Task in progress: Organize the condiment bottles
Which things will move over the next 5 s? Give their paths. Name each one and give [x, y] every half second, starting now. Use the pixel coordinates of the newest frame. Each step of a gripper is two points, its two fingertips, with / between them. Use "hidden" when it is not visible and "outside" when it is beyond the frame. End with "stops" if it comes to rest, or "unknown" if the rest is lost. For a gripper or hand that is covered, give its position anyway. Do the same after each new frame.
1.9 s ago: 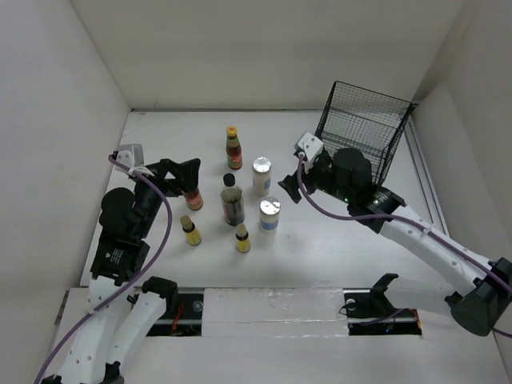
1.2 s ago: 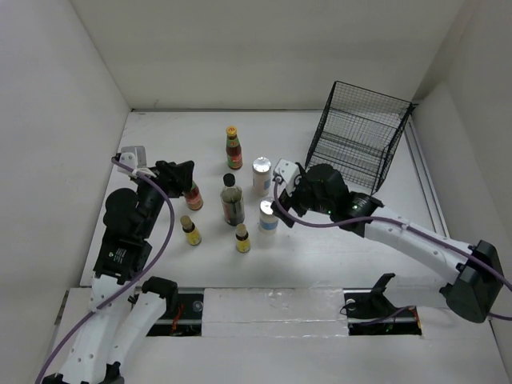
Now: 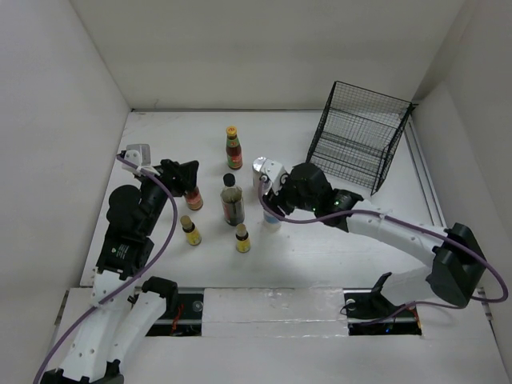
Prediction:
silver-lidded jar with blue label: [273, 207] [321, 103] [344, 78] [344, 102] [341, 117] stops
silver-lidded jar with blue label: [262, 176] [262, 176] [262, 176] [262, 176] [262, 176] [262, 176] [262, 176] [262, 176] [261, 177] [282, 142] [356, 108]
robot's right gripper: [264, 205]/[273, 188] [319, 68]/[341, 56] [336, 67]/[355, 59] [337, 86]/[354, 79] [335, 101]/[352, 96] [330, 103]/[352, 98] [316, 96]/[322, 92] [269, 169]/[282, 147] [255, 177]/[262, 162] [278, 141]/[289, 126] [365, 88]/[385, 82]

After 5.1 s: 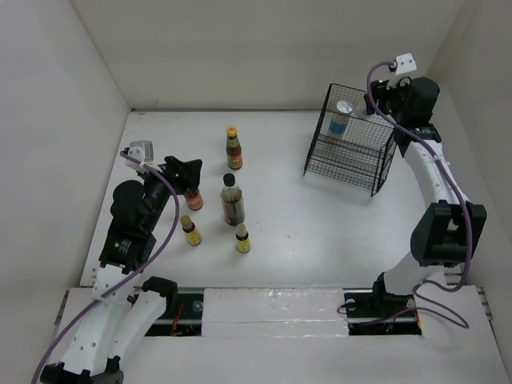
silver-lidded jar with blue label: [369, 102] [369, 111] [362, 126] [362, 128] hidden [362, 128] stops
tall dark bottle with black cap: [232, 202] [232, 202] [232, 202] [232, 202] [232, 202] [232, 202] [232, 201] [244, 181] [317, 102] [402, 100] [397, 91]
robot's right gripper: [366, 93]/[385, 88] [366, 101]/[384, 97] [356, 110]/[377, 107] [357, 101]/[373, 97] [258, 165]/[262, 134] [229, 199]/[224, 170] [222, 194]/[220, 183] [222, 174]/[221, 164] [321, 69]/[330, 60] [404, 43]/[417, 40] [406, 46]/[418, 45]

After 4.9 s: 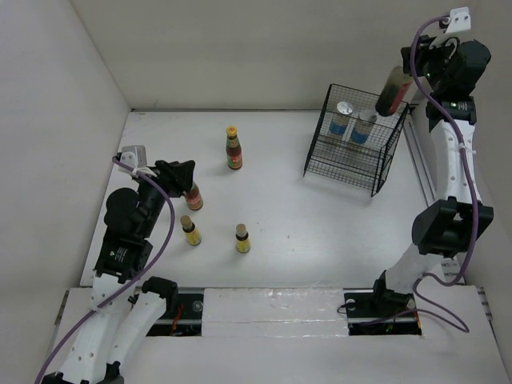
tall dark bottle with black cap: [396, 88] [401, 100] [387, 126] [386, 127] [385, 127] [385, 127] [385, 127] [385, 127] [385, 127] hidden hidden
red sauce bottle with yellow cap: [234, 149] [234, 149] [234, 149] [234, 149] [234, 149] [234, 149] [234, 149] [235, 150] [241, 154] [306, 111] [329, 105]
robot's right gripper: [406, 45]/[418, 43] [408, 57]/[420, 56] [392, 94]/[402, 93] [390, 98]/[400, 98] [392, 82]/[420, 79] [354, 65]/[357, 63] [245, 146]/[254, 125] [227, 138]/[235, 121] [223, 140]/[226, 132] [307, 88]/[315, 80] [334, 91]/[344, 86]

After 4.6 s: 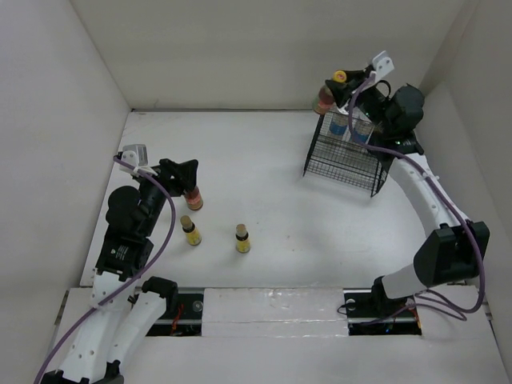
red sauce bottle with yellow cap: [328, 94] [330, 109] [331, 123] [333, 136] stops
red sauce bottle with yellow cap: [191, 191] [191, 191] [191, 191] [191, 191] [191, 191] [191, 191] [191, 191] [190, 193] [219, 173] [327, 101] [361, 113]
robot's left gripper: [177, 161]/[194, 159] [177, 161]/[195, 159] [178, 161]/[195, 159] [178, 161]/[195, 159] [178, 161]/[196, 159] [159, 165]/[174, 159] [148, 169]/[163, 160] [151, 169]/[166, 160] [153, 169]/[168, 160] [156, 167]/[171, 160] [157, 167]/[173, 160]
robot's right gripper: [325, 79]/[335, 71] [334, 94]/[343, 88] [328, 111]/[337, 106] [323, 114]/[339, 108] [326, 108]/[346, 100] [231, 139]/[236, 127] [192, 190]/[194, 168] [179, 183]/[180, 174] [211, 153]/[213, 144] [336, 83]/[345, 75] [369, 93]/[379, 89]

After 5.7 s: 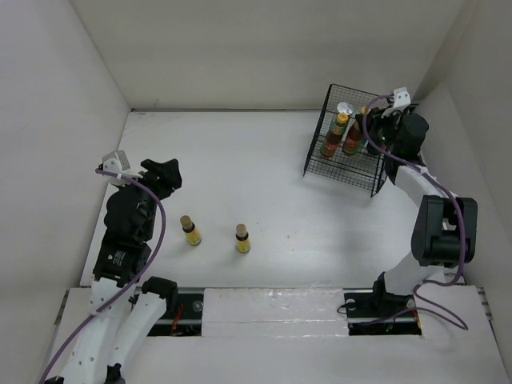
small yellow-labelled bottle: [242, 238] [242, 238] [242, 238] [242, 239] [240, 242] [281, 200] [369, 129] [393, 132] [379, 139] [374, 149] [374, 150]
robot's right gripper: [357, 112]/[367, 110] [351, 117]/[369, 113] [313, 116]/[313, 116] [247, 237]/[249, 207] [236, 241]/[235, 228] [264, 183]/[268, 174] [378, 119]/[390, 117] [395, 115]/[405, 114] [382, 123]/[392, 122] [376, 134]/[385, 134] [373, 133]/[392, 133]

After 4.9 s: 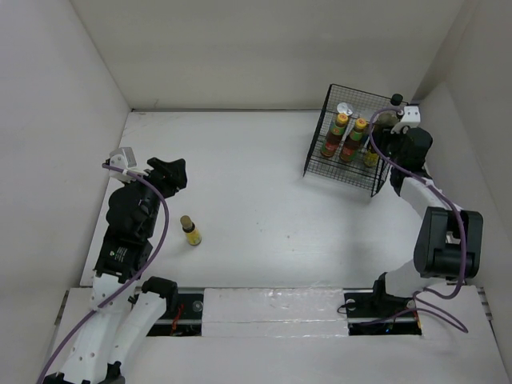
small yellow-labelled bottle: [190, 231] [190, 231] [190, 231] [190, 230] [210, 210] [295, 126] [327, 142] [331, 151] stops
robot's left gripper: [165, 165]/[181, 159] [165, 165]/[181, 159] [158, 165]/[173, 158] [157, 166]/[172, 158] [157, 166]/[173, 159] [162, 165]/[178, 159] [166, 165]/[188, 157] [168, 165]/[194, 157] [171, 166]/[197, 158] [175, 166]/[201, 160] [177, 165]/[202, 161]
robot's right gripper: [373, 134]/[388, 134] [348, 109]/[349, 109] [211, 220]/[210, 194] [183, 228]/[180, 211] [201, 210]/[199, 202] [301, 113]/[308, 105] [331, 129]/[339, 125] [328, 138]/[335, 135] [325, 144]/[337, 139] [329, 127]/[356, 116] [276, 162]/[298, 137]

